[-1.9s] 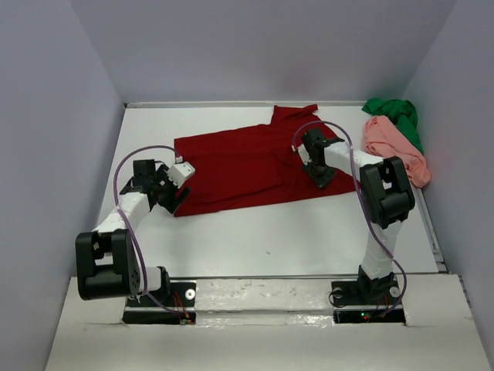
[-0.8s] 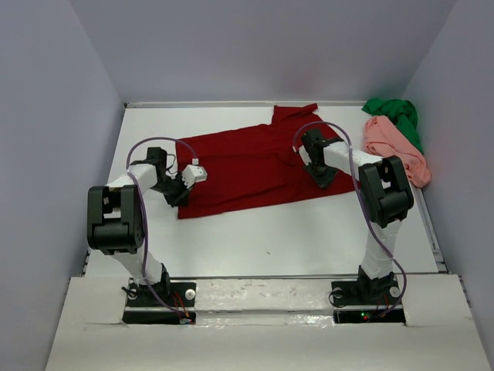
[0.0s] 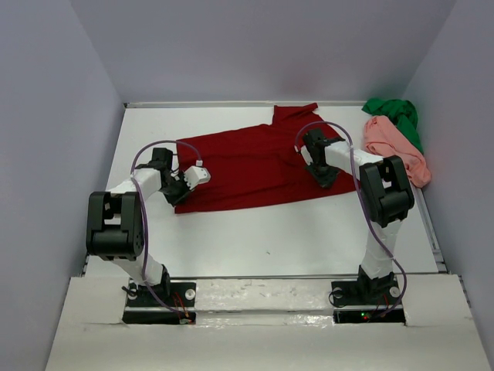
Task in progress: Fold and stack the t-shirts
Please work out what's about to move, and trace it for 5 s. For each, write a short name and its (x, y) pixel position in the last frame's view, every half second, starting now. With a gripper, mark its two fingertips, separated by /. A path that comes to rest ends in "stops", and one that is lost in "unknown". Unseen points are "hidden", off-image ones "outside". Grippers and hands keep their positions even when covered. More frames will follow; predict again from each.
red t-shirt: (264, 162) (263, 164) (258, 169) (255, 173) stops
robot's left gripper: (183, 202)/(183, 202) (179, 208)/(179, 208) (173, 222)/(173, 222) (169, 226)/(169, 226) (163, 199)/(164, 201) (160, 165)/(169, 173) (149, 148)/(168, 155) (156, 149)/(169, 150) (157, 146)/(169, 146) (162, 143)/(169, 143) (169, 143)/(173, 143)
robot's right gripper: (331, 185)/(331, 185) (331, 187)/(331, 187) (332, 195)/(332, 195) (334, 192)/(334, 192) (334, 181)/(334, 181) (323, 144)/(335, 138) (331, 119)/(344, 115) (315, 122)/(326, 120) (314, 122)/(323, 120) (314, 127)/(321, 125) (315, 126)/(322, 124)

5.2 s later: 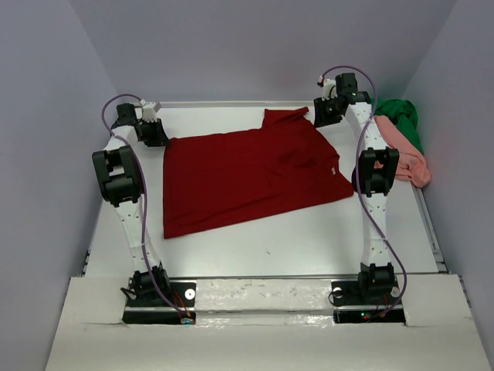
robot's left gripper: (171, 143)/(172, 143) (172, 144)/(172, 144) (173, 148)/(173, 148) (173, 148)/(173, 148) (173, 150)/(173, 150) (173, 149)/(173, 149) (173, 150)/(173, 150) (174, 150)/(174, 150) (170, 147)/(170, 147) (165, 134)/(165, 134) (167, 142)/(167, 142)
robot's right gripper: (315, 126)/(322, 124) (309, 127)/(320, 124) (305, 132)/(314, 130) (305, 126)/(315, 124) (303, 121)/(312, 118) (299, 122)/(308, 118) (302, 124)/(309, 120) (304, 122)/(304, 122) (305, 122)/(305, 122) (310, 120)/(310, 120) (313, 115)/(313, 115)

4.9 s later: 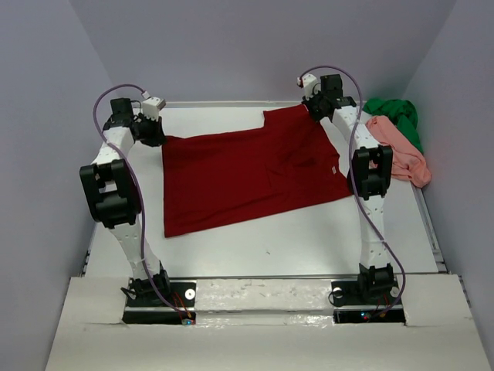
red t-shirt: (255, 172) (257, 173) (257, 175) (257, 177) (257, 177) (257, 178) (258, 178) stops
robot's left gripper: (167, 141)/(167, 141) (168, 145)/(168, 145) (171, 151)/(171, 151) (168, 150)/(168, 150) (166, 156)/(166, 156) (169, 170)/(169, 170) (170, 174)/(170, 174) (169, 172)/(169, 172) (168, 171)/(168, 171) (168, 175)/(168, 175) (169, 178)/(169, 178)
robot's right gripper: (312, 114)/(312, 114) (315, 124)/(315, 124) (318, 123)/(318, 123) (319, 131)/(319, 131) (318, 132)/(318, 132) (318, 135)/(318, 135) (318, 139)/(318, 139) (320, 130)/(320, 130) (321, 135)/(321, 135) (322, 141)/(322, 141) (322, 146)/(322, 146)

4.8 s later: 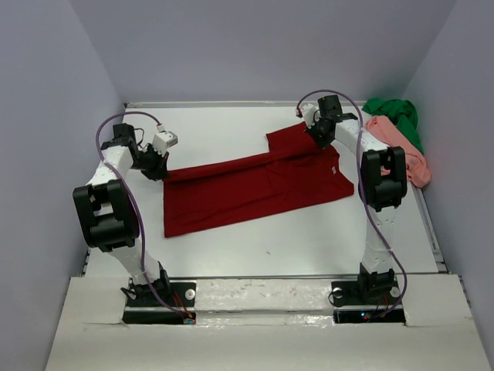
robot's left gripper: (168, 176)/(168, 176) (169, 178)/(169, 178) (170, 177)/(170, 177) (169, 176)/(169, 176) (156, 179)/(167, 188) (147, 163)/(169, 175) (149, 158)/(171, 169) (148, 163)/(170, 173) (146, 165)/(168, 175) (146, 166)/(168, 176) (148, 169)/(169, 179)
robot's right gripper: (322, 144)/(322, 144) (321, 151)/(321, 151) (314, 162)/(328, 147) (326, 158)/(341, 140) (330, 154)/(346, 135) (314, 141)/(330, 126) (297, 139)/(306, 132) (289, 135)/(298, 127) (289, 139)/(298, 129) (290, 140)/(296, 132) (293, 140)/(294, 138)

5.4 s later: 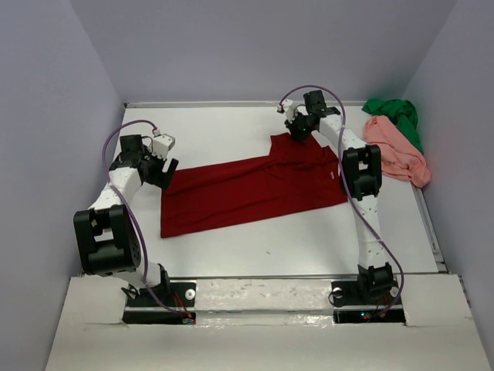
robot's left gripper: (149, 171)/(170, 181) (149, 167)/(170, 178) (150, 163)/(172, 175) (151, 162)/(173, 173) (152, 162)/(174, 174) (154, 162)/(175, 174) (155, 161)/(176, 174) stops
robot's right gripper: (294, 139)/(294, 139) (303, 143)/(303, 143) (302, 157)/(302, 157) (305, 168)/(305, 168) (302, 185)/(305, 181) (298, 188)/(304, 180) (293, 185)/(299, 177) (291, 182)/(297, 175) (297, 182)/(297, 182) (295, 187)/(295, 187) (290, 203)/(292, 200)

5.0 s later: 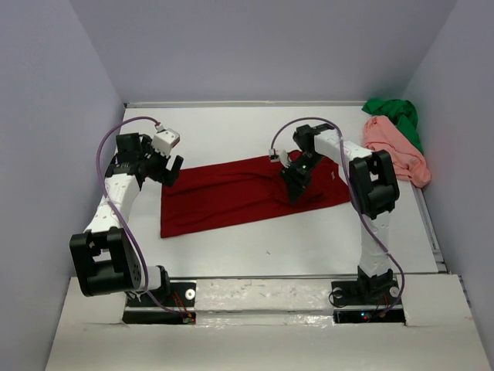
robot's left gripper: (159, 162)/(179, 175) (159, 162)/(179, 175) (167, 164)/(186, 178) (176, 179)/(188, 189) (172, 181)/(180, 187) (171, 184)/(175, 188) (173, 187)/(173, 187) (173, 187)/(173, 187) (174, 187)/(174, 187) (173, 187)/(173, 187) (167, 179)/(167, 179)
robot's right gripper: (290, 203)/(292, 200) (288, 212)/(291, 208) (306, 168)/(307, 167) (314, 185)/(314, 185) (314, 189)/(314, 189) (315, 190)/(315, 190) (308, 170)/(308, 170) (309, 156)/(309, 156) (306, 162)/(306, 162) stops

